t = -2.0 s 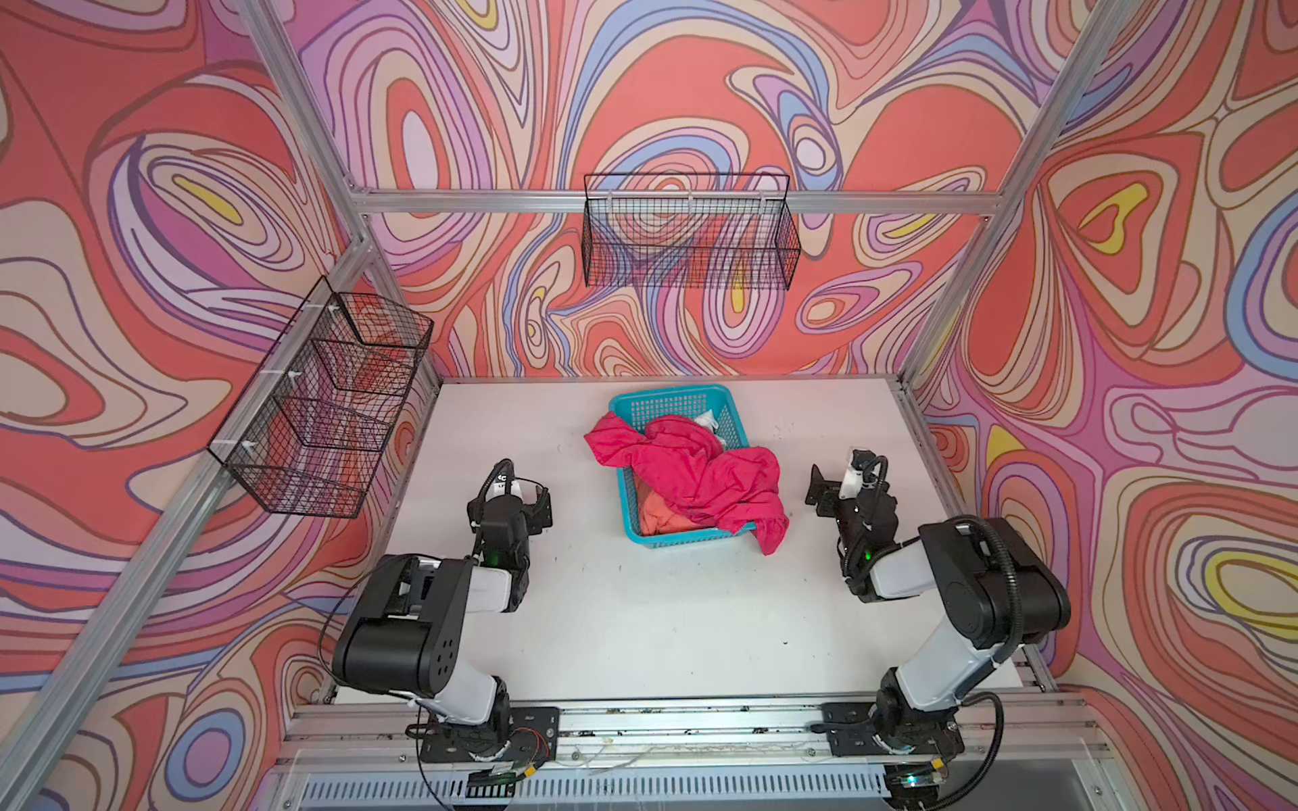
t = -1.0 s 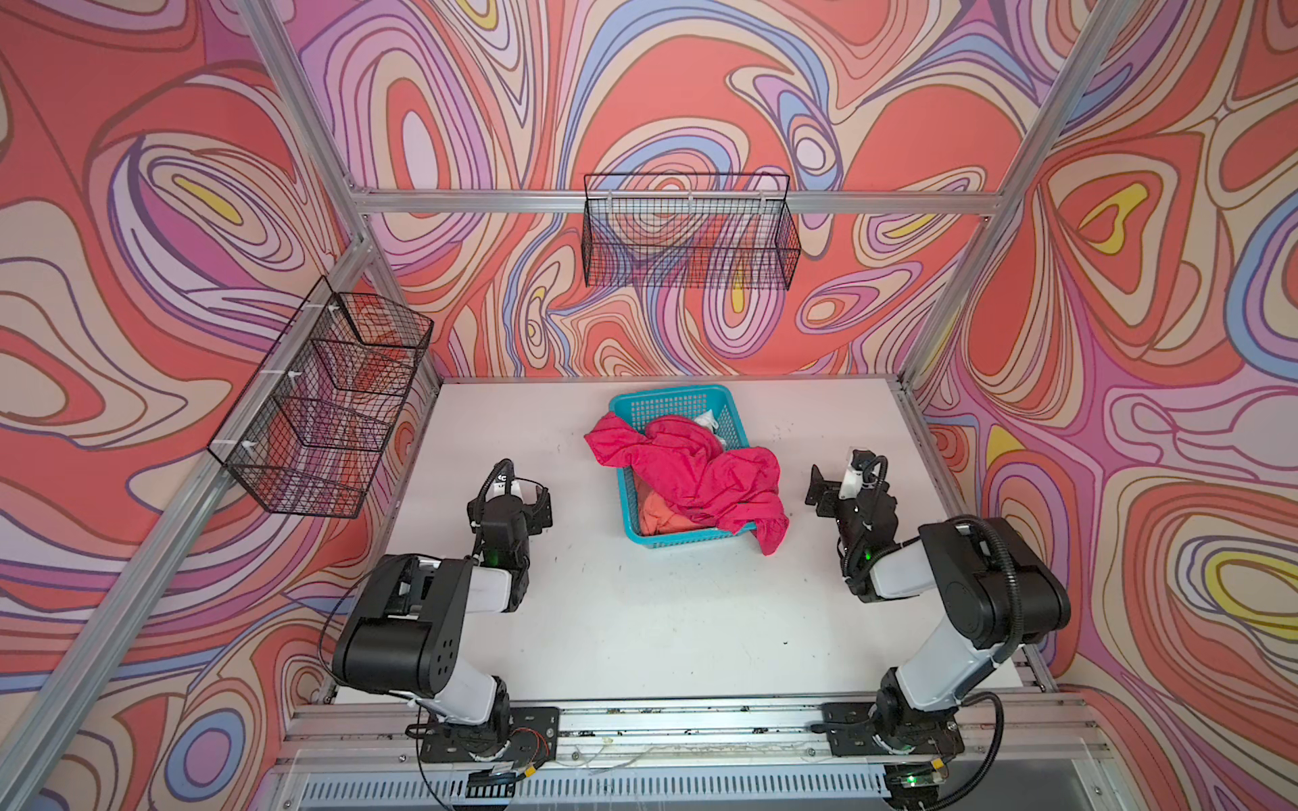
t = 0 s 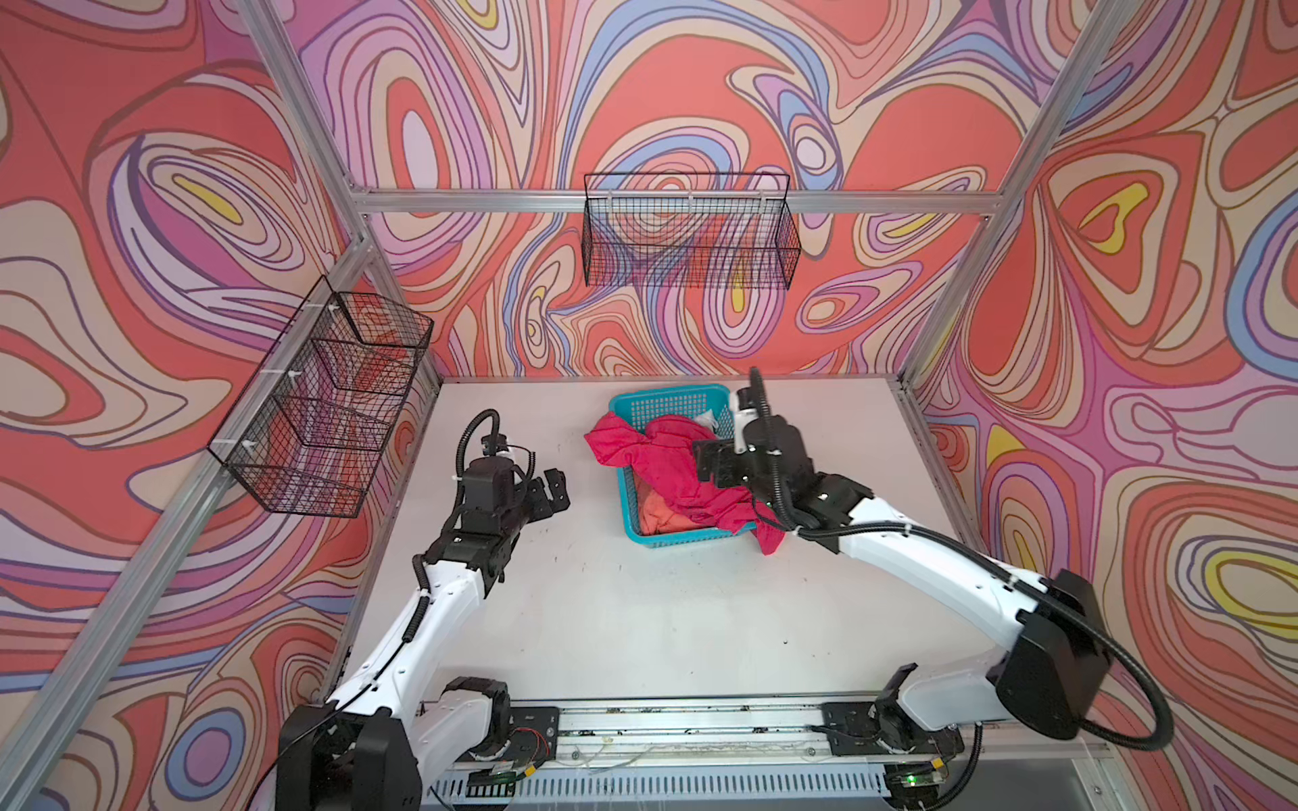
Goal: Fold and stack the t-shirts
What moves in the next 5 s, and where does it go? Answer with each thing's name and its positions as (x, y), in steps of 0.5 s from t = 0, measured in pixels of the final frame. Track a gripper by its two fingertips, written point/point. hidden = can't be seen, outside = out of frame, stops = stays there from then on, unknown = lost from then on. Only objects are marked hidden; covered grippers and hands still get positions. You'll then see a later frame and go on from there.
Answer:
teal plastic basket: (684, 464) (684, 464) (699, 456) (772, 438) (858, 419) (866, 408) stops
magenta t-shirt: (700, 472) (700, 471) (716, 461) (789, 441) (875, 421) (885, 410) (886, 410) (886, 410) (886, 410) (874, 396) (844, 363)
orange t-shirt: (679, 487) (679, 487) (698, 477) (770, 455) (851, 430) (856, 416) stops
robot's left gripper: (516, 492)/(563, 478) (518, 522)/(553, 495) (524, 524)/(558, 498) stops
robot's right gripper: (690, 446)/(737, 441) (605, 507)/(636, 498) (634, 508)/(639, 506) (729, 475)/(733, 475) (799, 446)/(803, 445) (813, 437)/(816, 436) (799, 419)/(842, 414) (852, 395)/(897, 406) (873, 409)/(879, 411) (883, 401)/(883, 401) (898, 344)/(898, 344)

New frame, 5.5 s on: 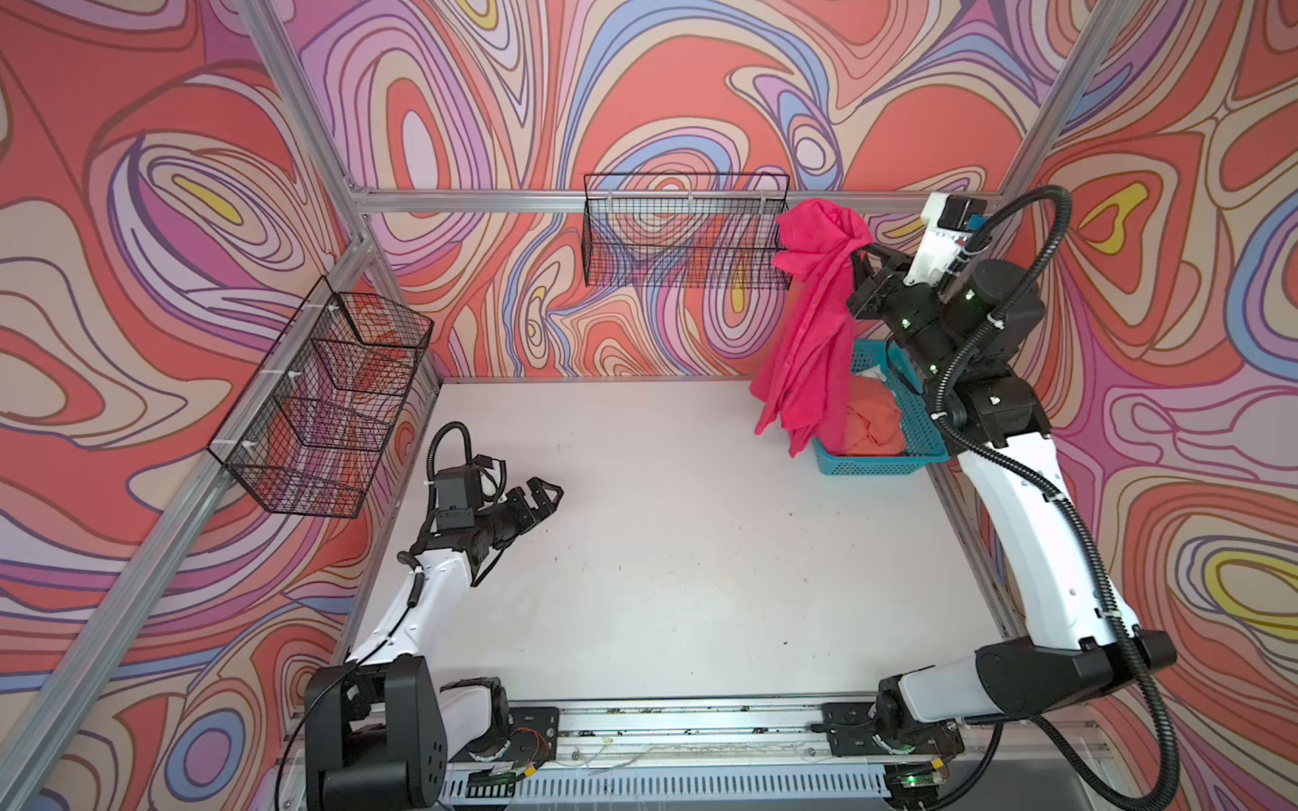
magenta t-shirt: (813, 330) (746, 388) (679, 446) (681, 453) (683, 461) (685, 468) (685, 468) (685, 468) (663, 468) (641, 466) (637, 468)
robot's left gripper: (529, 517)/(561, 492) (528, 517)/(560, 492) (522, 517)/(556, 492) (566, 509)/(606, 496) (623, 517)/(665, 526) (648, 518)/(676, 533) (654, 510)/(672, 525) (664, 510)/(664, 510) (587, 416)/(587, 416) (537, 408)/(538, 408) (538, 458)/(584, 462)
robot's right gripper: (853, 242)/(853, 242) (755, 212)/(755, 212) (692, 370)/(692, 370) (667, 403)/(674, 403) (694, 401)/(734, 402) (743, 479)/(783, 485) (747, 469)/(789, 477) (752, 471)/(794, 480) (747, 480)/(787, 488) (738, 481)/(778, 489) (732, 485)/(771, 491)

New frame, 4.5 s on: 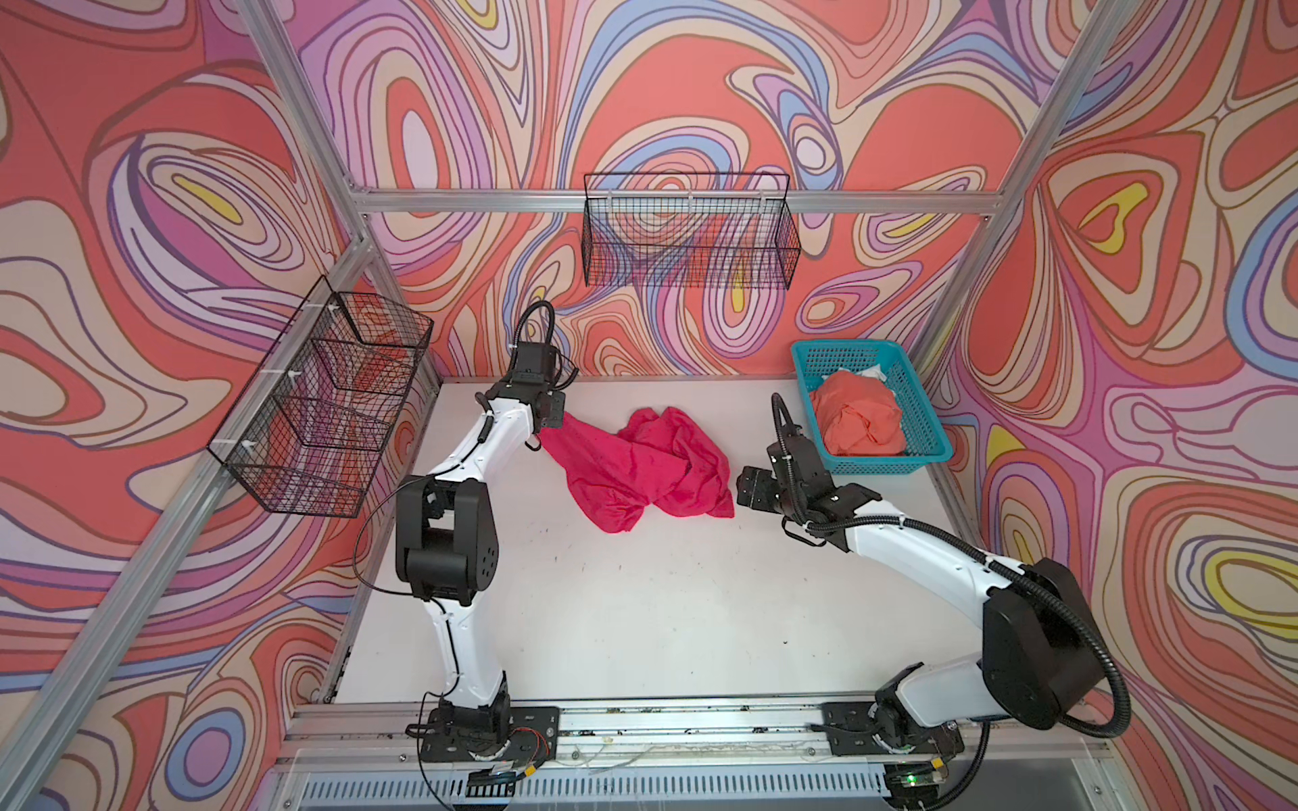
magenta t-shirt: (641, 466) (637, 468) (637, 468) (637, 468) (637, 470) (639, 475) (662, 478) (647, 495) (634, 504) (633, 500) (636, 489)
robot's left gripper: (537, 408)/(538, 408) (538, 458)/(584, 462) (606, 521)/(633, 526) (616, 525)/(637, 528) (625, 525)/(626, 525) (591, 535)/(592, 535) (545, 533)/(546, 532) (495, 526)/(496, 525) (504, 542)/(505, 541) (502, 544)/(503, 543) (505, 553)/(506, 552)
robot's right gripper: (738, 481)/(778, 489) (732, 485)/(771, 491) (728, 487)/(766, 494) (724, 496)/(758, 501) (710, 479)/(740, 484) (728, 469)/(729, 469) (768, 448)/(768, 448) (758, 453)/(787, 458) (682, 440)/(711, 438) (669, 451)/(701, 442) (691, 425)/(724, 422)

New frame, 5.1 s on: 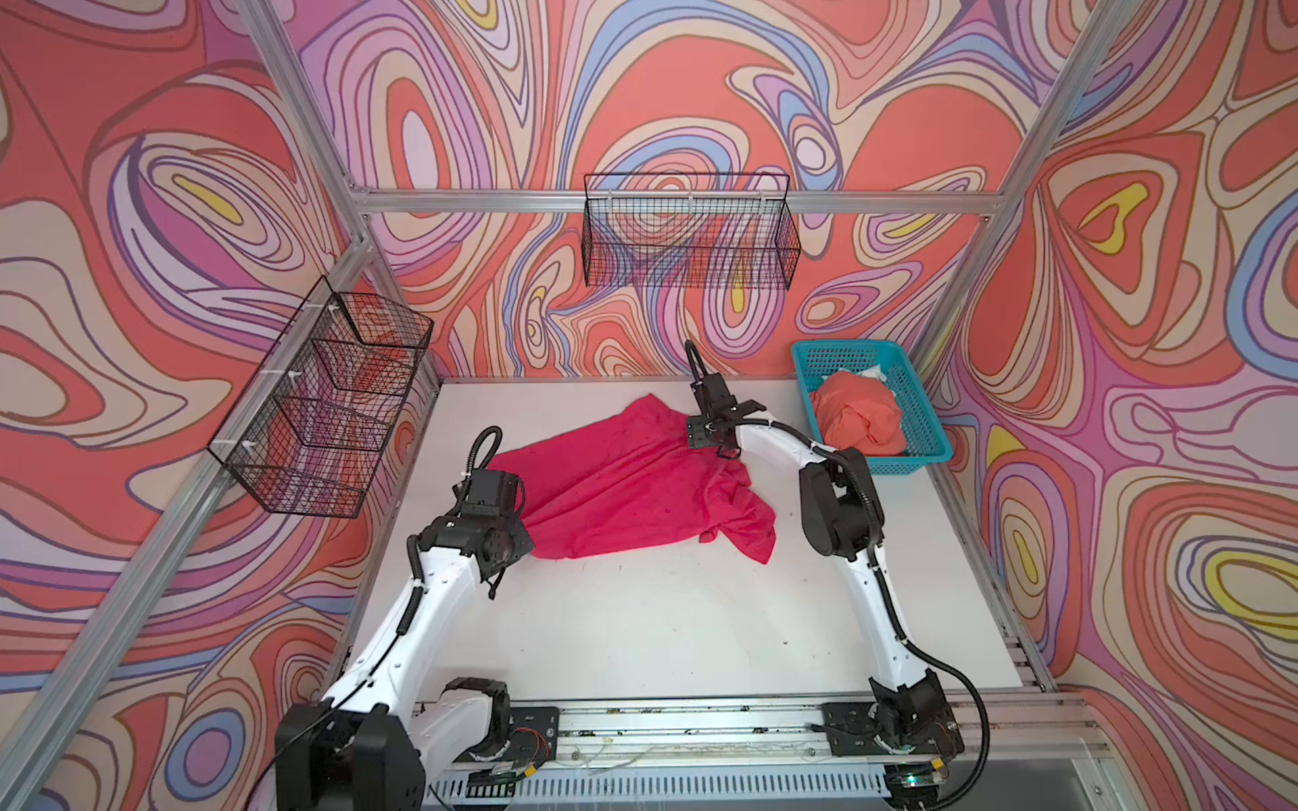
magenta t-shirt: (637, 487) (635, 491) (635, 491) (634, 489) (645, 493) (647, 516) (642, 504) (630, 483) (629, 483) (627, 483) (641, 488)
robot's left gripper: (504, 549)/(505, 548) (486, 506)/(487, 505) (491, 503)/(492, 502) (488, 489)/(489, 489) (477, 484)/(478, 483) (448, 507)/(493, 480) (483, 531)/(530, 505) (498, 531)/(546, 508) (502, 536)/(549, 512) stops
robot's right gripper: (696, 433)/(730, 429) (739, 494)/(775, 496) (743, 561)/(760, 562) (773, 513)/(773, 513) (777, 564)/(784, 564) (734, 550)/(763, 550) (689, 503)/(714, 502) (705, 483)/(735, 482) (754, 570)/(774, 572) (751, 575)/(763, 576) (810, 540)/(810, 540)

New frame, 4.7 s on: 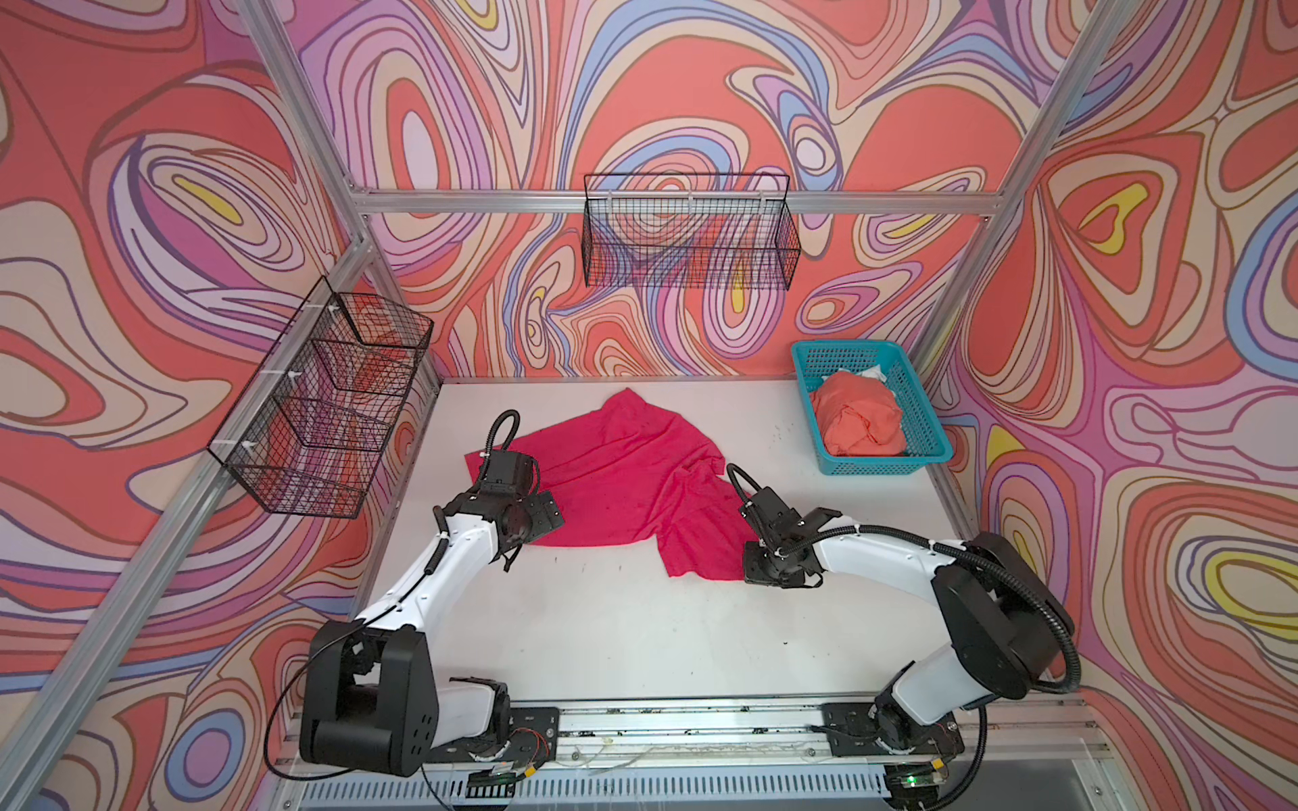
magenta t-shirt: (627, 483) (651, 492) (657, 495) (657, 495) (656, 501) (655, 507) (655, 507) (655, 507) (653, 505) (644, 498) (635, 482)
robot's left gripper: (504, 541)/(550, 516) (490, 549)/(536, 522) (506, 580)/(534, 559) (520, 547)/(521, 546) (506, 518)/(506, 517) (525, 523)/(541, 514) (503, 551)/(536, 531) (529, 581)/(541, 573) (531, 570)/(541, 563) (531, 559)/(531, 559) (504, 447)/(504, 447)
robot's right gripper: (758, 574)/(758, 574) (852, 519)/(852, 519) (849, 528)/(849, 528) (846, 528)/(846, 528) (860, 509)/(860, 509) (853, 492)/(853, 492) (843, 490)/(843, 490) (840, 491)/(840, 491) (839, 490)/(839, 490) (838, 490)/(838, 490) (843, 436)/(843, 436)

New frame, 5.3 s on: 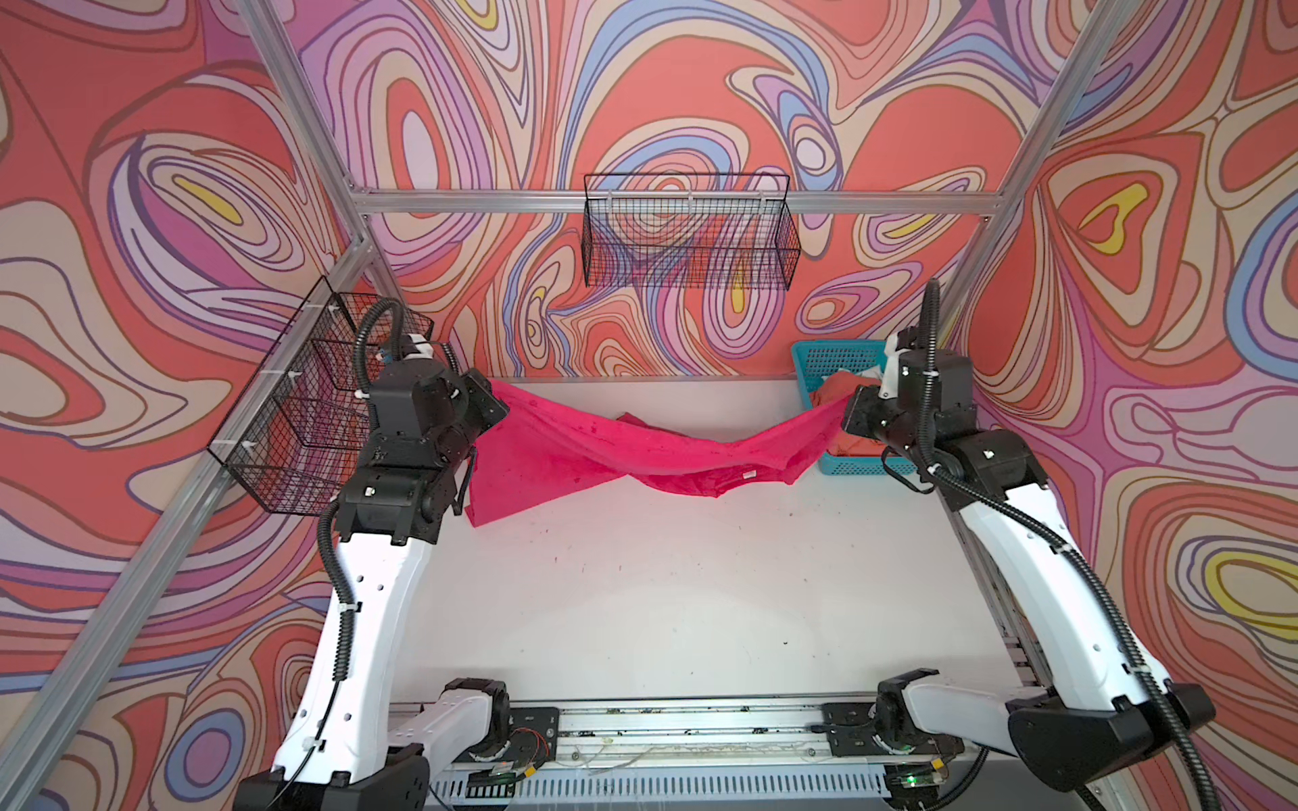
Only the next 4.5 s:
magenta t-shirt: (629, 450) (652, 402) (637, 390) (627, 354) (631, 302) (632, 388) (634, 465) (633, 495) (634, 506) (633, 512)
robot's left gripper: (486, 380)/(486, 380) (425, 257)/(426, 257) (378, 176)/(378, 175) (437, 218)/(437, 218) (384, 185)/(384, 184) (460, 418)/(460, 418) (478, 526)/(478, 526) (471, 581)/(471, 581) (464, 612)/(464, 612) (438, 627)/(452, 596)
robot's right gripper: (857, 396)/(857, 396) (951, 275)/(951, 275) (925, 156)/(925, 156) (816, 182)/(816, 182) (856, 122)/(856, 122) (814, 373)/(814, 373) (801, 499)/(801, 499) (812, 548)/(812, 548) (816, 599)/(816, 599) (810, 613)/(827, 625)

